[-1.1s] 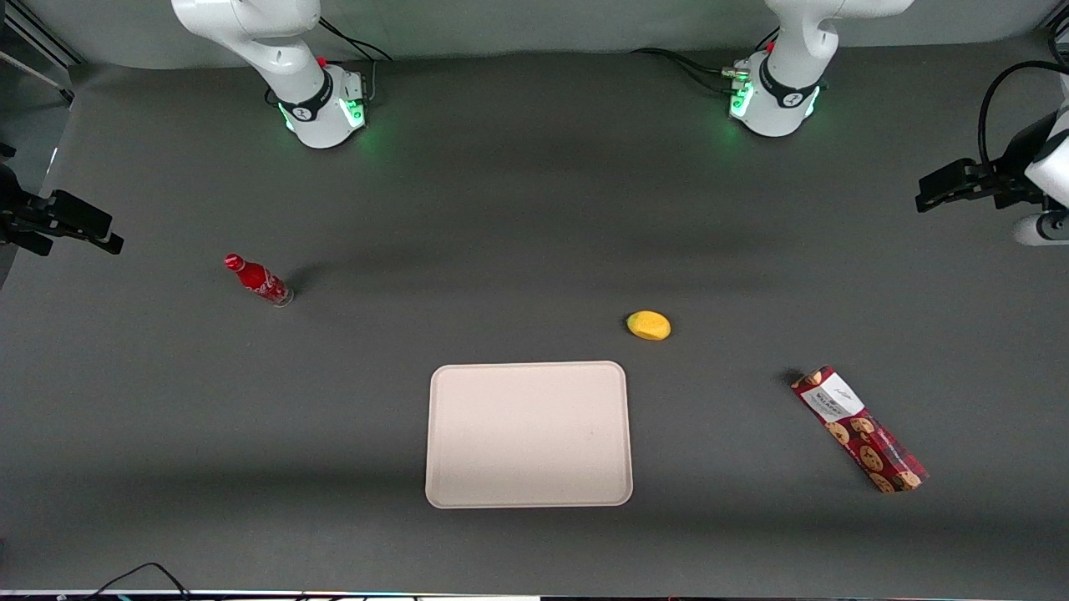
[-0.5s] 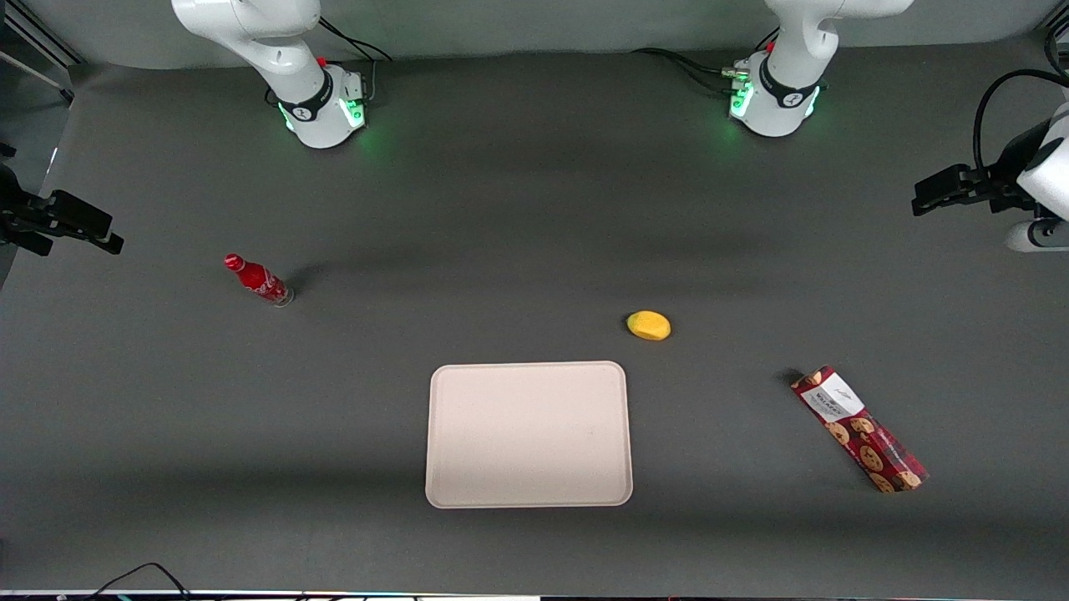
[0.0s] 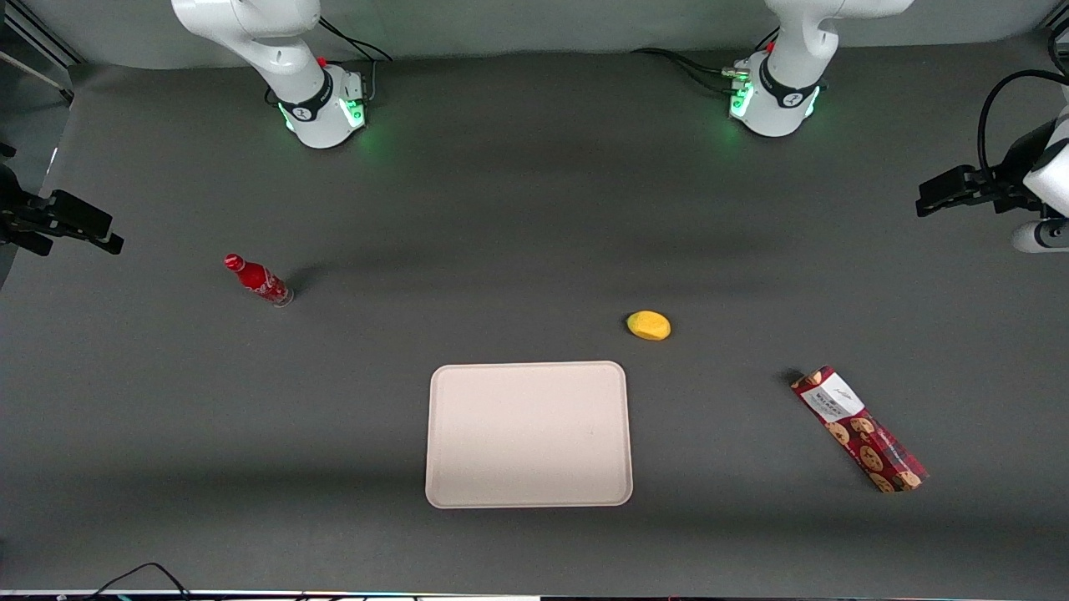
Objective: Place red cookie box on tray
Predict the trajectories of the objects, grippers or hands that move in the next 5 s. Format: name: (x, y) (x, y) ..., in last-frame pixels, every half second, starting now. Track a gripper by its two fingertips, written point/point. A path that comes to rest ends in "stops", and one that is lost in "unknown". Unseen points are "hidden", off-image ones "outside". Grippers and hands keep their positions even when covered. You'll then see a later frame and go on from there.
red cookie box: (859, 429) (859, 429) (859, 429) (859, 429) (863, 427) (875, 414) (878, 382) (766, 386) (654, 391) (615, 410) (596, 431)
gripper: (919, 210)/(991, 207) (936, 252)/(1008, 245) (920, 393)/(977, 376) (858, 441)/(903, 426) (862, 436)/(876, 431) (874, 426)/(882, 423) (864, 383)/(873, 379) (694, 363)/(704, 361) (626, 398)/(635, 397) (602, 425)/(611, 424) (595, 435)/(622, 431)

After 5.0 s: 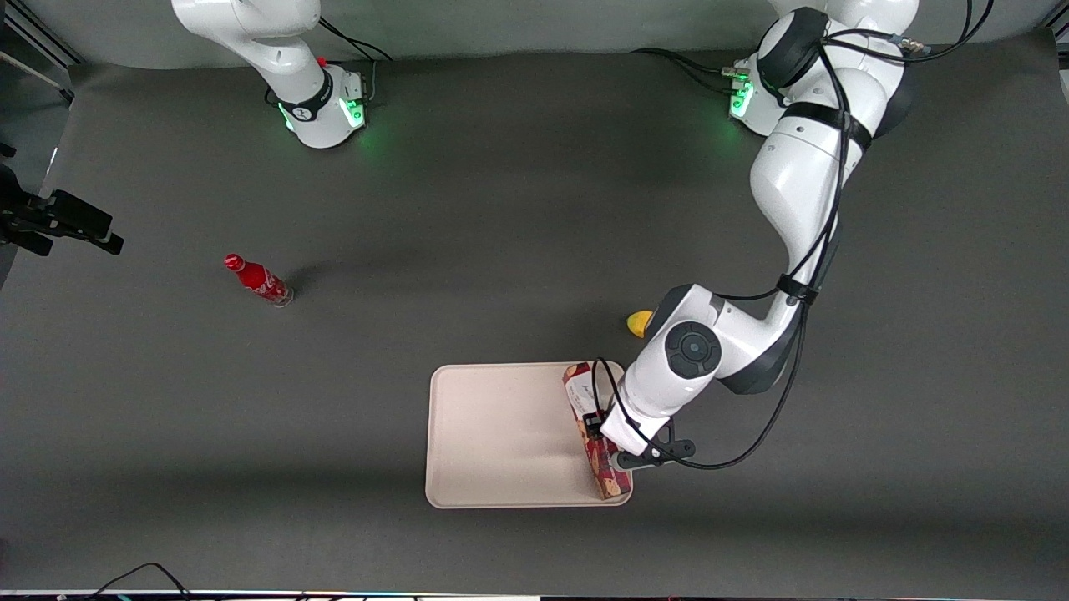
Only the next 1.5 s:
gripper: (595, 435)/(619, 431) (650, 418)/(699, 403) (785, 360)/(845, 342) (884, 267)/(954, 259)

